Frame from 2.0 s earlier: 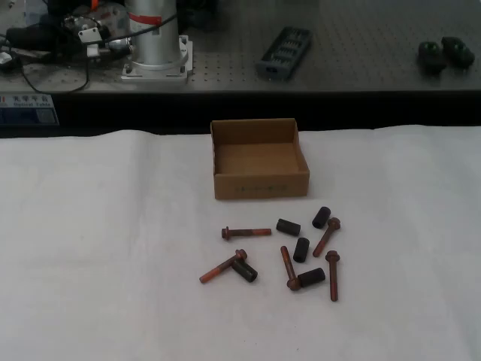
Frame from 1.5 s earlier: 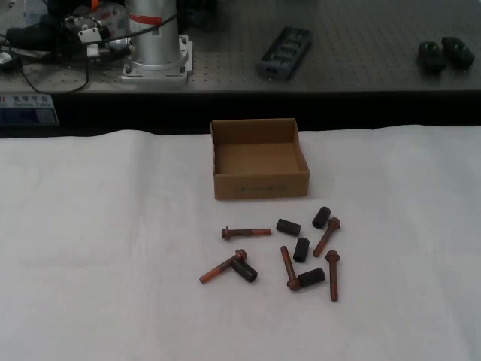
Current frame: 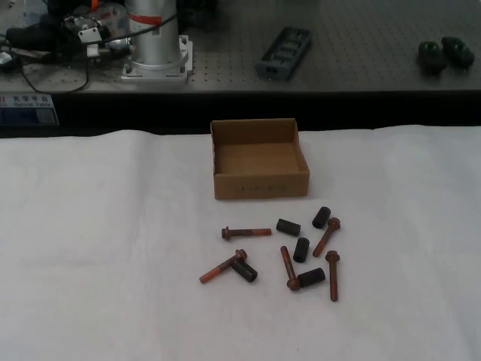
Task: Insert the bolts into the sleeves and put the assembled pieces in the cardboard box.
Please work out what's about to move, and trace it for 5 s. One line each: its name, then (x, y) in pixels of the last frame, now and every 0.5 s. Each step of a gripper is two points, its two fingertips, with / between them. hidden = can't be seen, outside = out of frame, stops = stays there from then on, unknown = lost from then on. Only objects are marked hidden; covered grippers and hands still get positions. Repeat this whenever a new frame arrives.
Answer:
robot's right gripper: outside outside outside outside outside (348, 308)/(362, 315) (339, 254)/(343, 254) (333, 268)/(337, 268) (324, 255)/(328, 254) (334, 274)/(353, 273) (327, 269)/(346, 270)

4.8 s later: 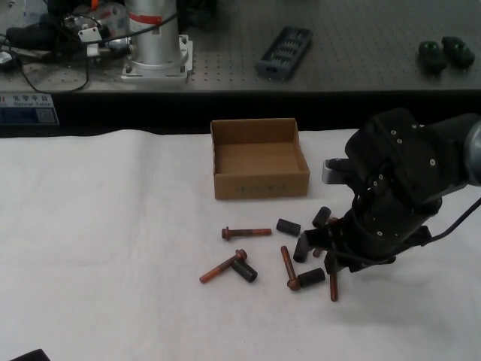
rusty bolt: (333, 275) (334, 275) (333, 271) (332, 267) (359, 280) (408, 307) (434, 323) (442, 331) (451, 340) stops
robot's left gripper: outside outside outside outside (22, 351)/(37, 345) (57, 349)/(79, 344) (194, 261)/(221, 252) (247, 258)/(272, 250) (247, 286)/(272, 277) (259, 270)/(278, 262) (262, 277)/(281, 269)
robot's right gripper: (331, 269)/(349, 268) (328, 278)/(347, 279) (326, 275)/(343, 277) (319, 267)/(323, 268) (355, 267)/(359, 267) (406, 304)/(411, 303) (430, 318)/(435, 317) (442, 328)/(447, 327) (443, 336)/(448, 334) (440, 337)/(445, 336) (440, 338)/(445, 336)

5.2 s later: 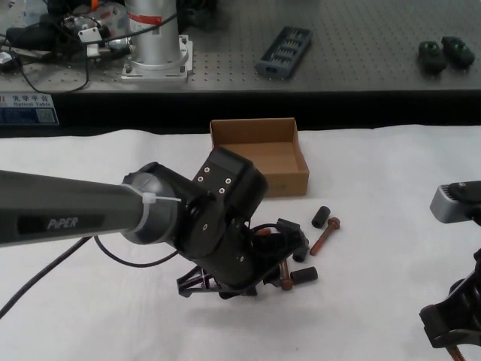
rusty bolt: (450, 343) (448, 340) (445, 336) (436, 323) (430, 314) (429, 312) (428, 311) (427, 309) (425, 305) (424, 302) (413, 303)
black sleeve: hidden hidden hidden hidden (246, 270) hidden hidden (244, 266) (243, 268) (245, 270) (239, 254)
robot's left gripper: (264, 280)/(284, 272) (269, 270)/(289, 269) (263, 257)/(276, 274) (281, 249)/(276, 271) (268, 240)/(260, 262) (266, 265)/(257, 285) (261, 256)/(252, 275) (249, 248)/(241, 266) (247, 259)/(241, 273) (249, 262)/(243, 273) (259, 268)/(255, 281)
robot's right gripper: (440, 338)/(445, 336) (438, 335)/(443, 334) (433, 326)/(437, 325) (426, 315)/(431, 314) (420, 304)/(424, 303) (420, 304)/(424, 303) (420, 304)/(424, 303) (418, 300)/(423, 299) (415, 295)/(420, 294) (414, 293)/(418, 292) (418, 301)/(423, 300)

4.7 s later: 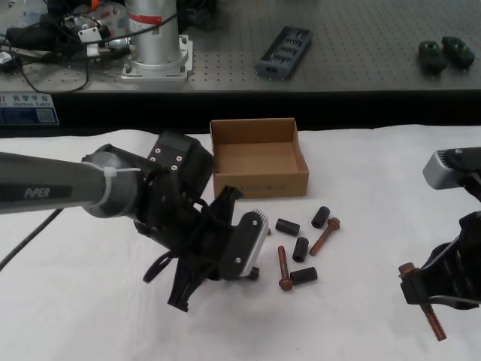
rusty bolt: (423, 302) (407, 304) (374, 273) (330, 219) (287, 166) (265, 140) (273, 133) (279, 129) (283, 126) (283, 126) (283, 122)
black sleeve: (246, 272) (234, 242) (234, 224) (240, 214) (247, 203) (252, 196) (257, 194) (259, 189) (261, 180) (260, 175) (261, 170)
robot's left gripper: (253, 264)/(248, 275) (249, 234)/(249, 248) (236, 253)/(243, 264) (239, 239)/(247, 247) (237, 202)/(244, 208) (238, 203)/(245, 209) (242, 194)/(249, 199) (242, 199)/(248, 205) (245, 184)/(252, 189) (245, 180)/(252, 186) (245, 168)/(253, 172)
robot's right gripper: (414, 293)/(418, 292) (414, 309)/(419, 308) (347, 199)/(350, 201) (313, 146)/(315, 149) (272, 128)/(274, 132) (261, 125)/(263, 129) (270, 117)/(272, 121) (280, 112)/(282, 116) stops

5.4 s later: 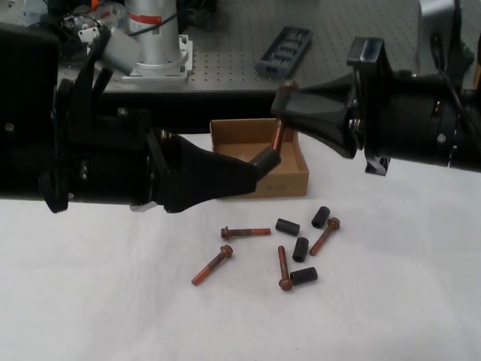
rusty bolt: (283, 117) (271, 111) (289, 105) (292, 159) (289, 164) (286, 170) (285, 172) (290, 169) (294, 165) (301, 160) (299, 163)
black sleeve: (262, 164) (279, 180) (274, 191) (222, 253) (210, 311) (209, 320) (213, 323) (211, 322) (209, 321) (220, 298) (260, 273)
robot's left gripper: (246, 168)/(253, 172) (263, 185)/(270, 191) (258, 191)/(266, 197) (217, 260)/(226, 267) (208, 317)/(216, 324) (203, 319)/(222, 334) (217, 319)/(232, 336) (215, 311)/(230, 328) (216, 318)/(224, 326) (226, 309)/(235, 316) (266, 269)/(273, 275)
robot's right gripper: (280, 96)/(282, 100) (271, 93)/(272, 98) (286, 99)/(288, 104) (287, 145)/(289, 148) (282, 151)/(284, 154) (279, 155)/(281, 158) (278, 156)/(280, 159) (278, 156)/(280, 159) (290, 149)/(292, 152) (296, 146)/(297, 149) (294, 150)/(296, 152)

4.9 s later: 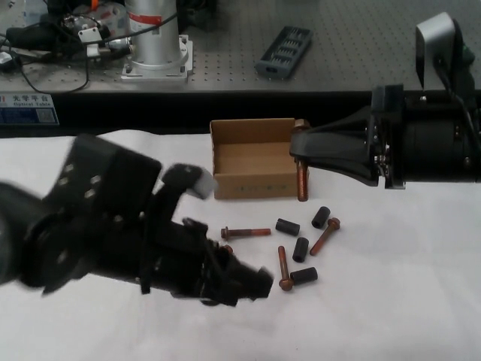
rusty bolt: (301, 160) (290, 172) (282, 166) (273, 159) (266, 155) (265, 156) (263, 154) (260, 152) (256, 150) (253, 153) (253, 180)
black sleeve: (260, 283) (259, 232) (258, 228) (258, 223) (257, 218) (257, 212) (258, 208) (256, 199) (253, 188) (252, 183) (254, 199)
robot's left gripper: (265, 277)/(273, 283) (259, 236)/(262, 239) (260, 229)/(263, 233) (259, 229)/(262, 232) (257, 223)/(260, 226) (256, 214)/(260, 217) (256, 213)/(260, 214) (255, 205)/(259, 206) (250, 188)/(254, 189) (248, 183)/(252, 183) (251, 198)/(255, 199)
robot's right gripper: (295, 147)/(297, 150) (286, 160)/(288, 163) (261, 155)/(263, 158) (262, 142)/(263, 145) (261, 142)/(263, 145) (260, 143)/(262, 146) (259, 142)/(260, 145) (256, 143)/(257, 146) (251, 137)/(253, 139) (242, 144)/(244, 145) (239, 169)/(252, 180)

